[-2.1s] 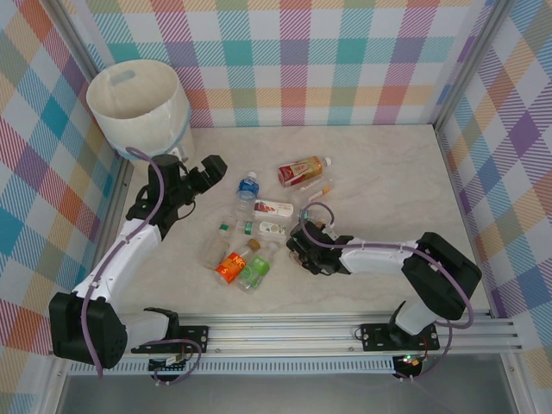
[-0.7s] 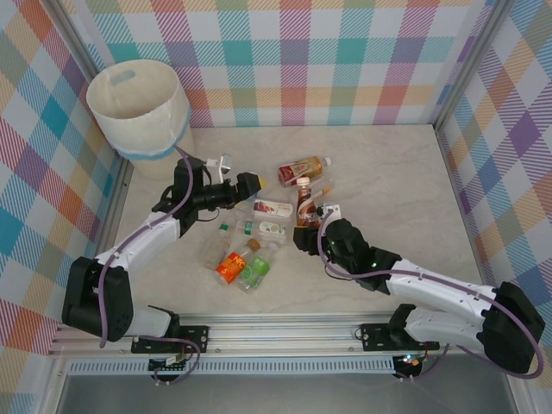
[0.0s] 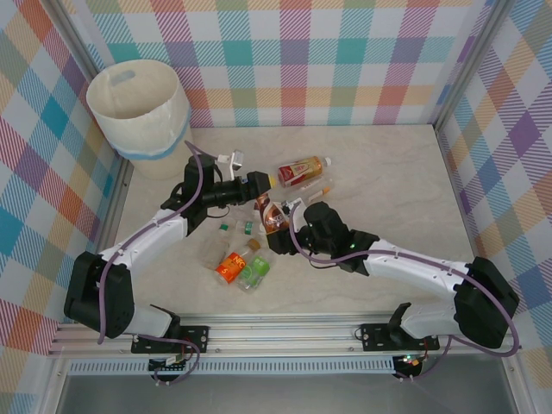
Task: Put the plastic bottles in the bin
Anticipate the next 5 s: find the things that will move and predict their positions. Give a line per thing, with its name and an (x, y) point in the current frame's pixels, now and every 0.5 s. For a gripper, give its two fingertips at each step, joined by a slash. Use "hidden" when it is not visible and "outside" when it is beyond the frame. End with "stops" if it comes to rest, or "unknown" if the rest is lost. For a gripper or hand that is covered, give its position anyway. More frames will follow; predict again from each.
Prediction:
brown coffee bottle: (271, 215) (267, 212) (260, 207) (253, 201) (240, 184) (214, 143) (177, 96) (153, 80) (154, 90) hidden hidden
robot's left gripper: (263, 189)/(275, 183) (269, 187)/(273, 185) (263, 187)/(268, 185) (248, 180)/(255, 178) (226, 149)/(234, 147) (188, 111)/(197, 107) (139, 66)/(148, 61) (110, 48)/(120, 42) (119, 64)/(133, 56) (122, 75)/(151, 58) (138, 79)/(166, 63)
robot's right gripper: (267, 236)/(279, 228) (267, 237)/(279, 229) (266, 234)/(288, 223) (277, 221)/(306, 213) (303, 217)/(333, 218) (320, 216)/(348, 223) (315, 218)/(343, 223) (309, 219)/(338, 222) (296, 218)/(325, 219) stops

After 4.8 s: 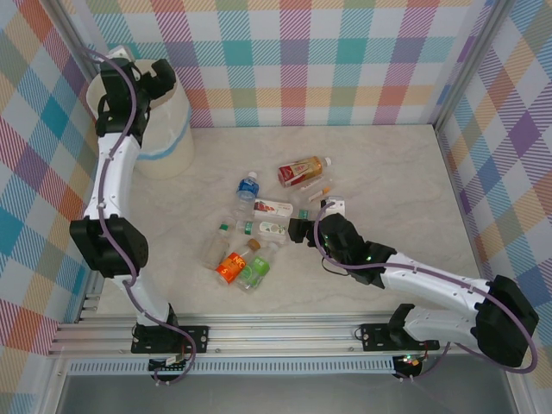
water bottle with blue label: (246, 196) (246, 196) (246, 196) (246, 196) (246, 196) (244, 195) (241, 193) (238, 173) (222, 144) (196, 108) (164, 74)
robot's left gripper: (134, 82)/(163, 67) (163, 88)/(190, 75) (211, 141)/(239, 138) (234, 180)/(258, 183) (238, 188)/(258, 191) (234, 188)/(254, 191) (233, 190)/(250, 193) (229, 174)/(245, 176) (216, 150)/(232, 148) (194, 116)/(209, 113) (151, 70)/(168, 65)

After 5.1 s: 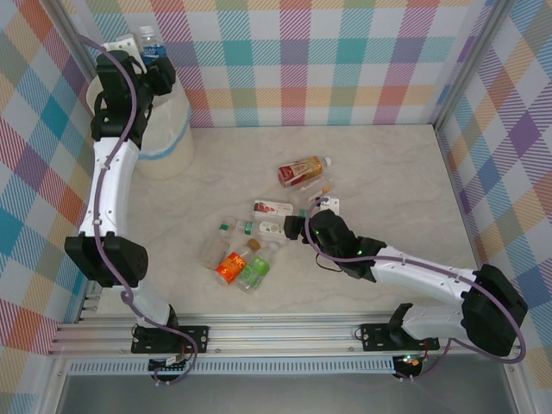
water bottle with blue label: (158, 67) (123, 54) hidden hidden hidden hidden hidden hidden hidden hidden hidden
clear bottle with white and red label: (281, 211) (281, 211) (281, 211) (281, 211) (281, 211) (281, 211) (281, 211) (281, 211) (281, 212) (281, 215) (272, 206)
robot's left gripper: (146, 67)/(163, 62) (111, 57)/(128, 49) (103, 76)/(128, 64) (111, 81)/(141, 64) (136, 96)/(164, 80) (174, 115)/(200, 101) (188, 166)/(211, 151) (189, 198)/(211, 182) (189, 200)/(211, 184) (198, 198)/(218, 183) (236, 191)/(254, 183)
robot's right gripper: (290, 218)/(320, 220) (288, 218)/(317, 219) (289, 216)/(318, 217) (290, 216)/(319, 218) (294, 222)/(323, 217) (296, 223)/(317, 204) (304, 236)/(313, 210) (305, 233)/(309, 207) (302, 226)/(303, 213) (306, 227)/(308, 216) (290, 226)/(294, 215)

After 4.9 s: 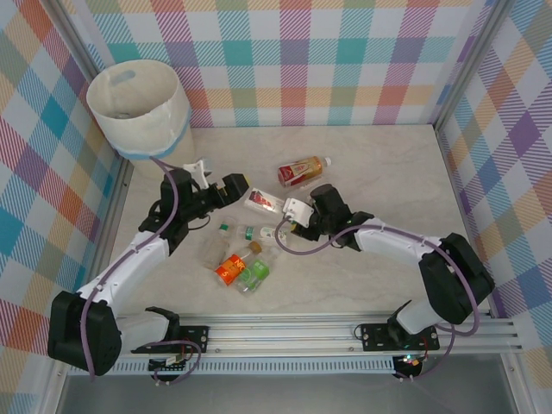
clear bottle with white and red label: (273, 207) (268, 200) (260, 201) (258, 200) (255, 197) (241, 173) (213, 127) (190, 88) hidden hidden hidden
robot's left gripper: (230, 189)/(248, 180) (240, 198)/(258, 188) (250, 200)/(262, 190) (252, 199)/(262, 191) (248, 190)/(257, 182) (227, 169)/(238, 161) (202, 116)/(216, 109) (160, 73)/(179, 67) (116, 52)/(136, 45) (125, 73)/(147, 62) (121, 77)/(147, 59)
robot's right gripper: (294, 225)/(298, 214) (283, 227)/(289, 217) (269, 229)/(276, 220) (264, 233)/(276, 217) (275, 215)/(301, 198) (310, 206)/(341, 207) (313, 206)/(345, 209) stops

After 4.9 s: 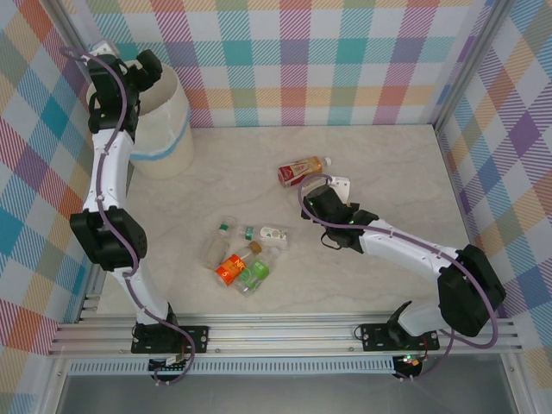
clear bottle with green neck band: (216, 245) (216, 245) (216, 245) (216, 245) (216, 245) (216, 245) (216, 244) (211, 238) (208, 223) (205, 200) (195, 147)
robot's left gripper: (120, 75)/(146, 57) (143, 87)/(169, 69) (154, 116)/(178, 95) (180, 165)/(204, 148) (187, 221)/(215, 209) (199, 239)/(229, 234) (203, 248)/(229, 245) (200, 240)/(218, 236) (200, 226)/(215, 222) (198, 198)/(211, 193) (187, 151)/(200, 145)
robot's right gripper: (312, 202)/(343, 206) (313, 203)/(344, 207) (304, 206)/(334, 207) (288, 211)/(315, 207) (286, 211)/(313, 207) (285, 209)/(312, 205) (281, 206)/(308, 202) stops

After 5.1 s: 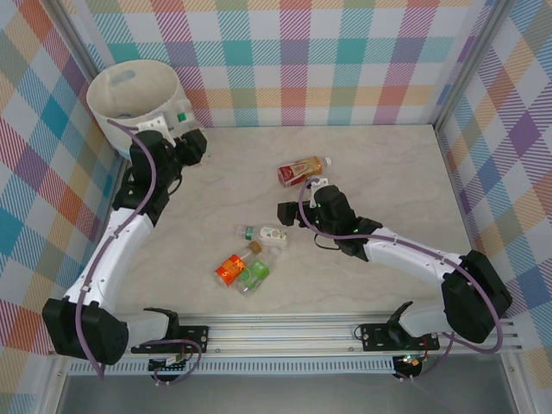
clear bottle with green neck band: (191, 135) (162, 76) (131, 75) (99, 73) hidden hidden hidden hidden hidden hidden hidden
robot's left gripper: (184, 139)/(198, 133) (153, 80)/(169, 75) (104, 48)/(122, 41) (90, 77)/(105, 69) (99, 87)/(125, 68) (136, 80)/(160, 60) (169, 95)/(191, 75) (197, 132)/(215, 112) (201, 170)/(221, 153) (196, 185)/(217, 169) (191, 190)/(212, 174)
robot's right gripper: (282, 206)/(309, 202) (283, 204)/(311, 200) (285, 201)/(313, 199) (293, 199)/(322, 199) (294, 203)/(323, 203) (294, 205)/(323, 205) (297, 205)/(326, 206) (303, 206)/(332, 211) (299, 194)/(327, 202) (295, 185)/(318, 200) (302, 197)/(314, 207)

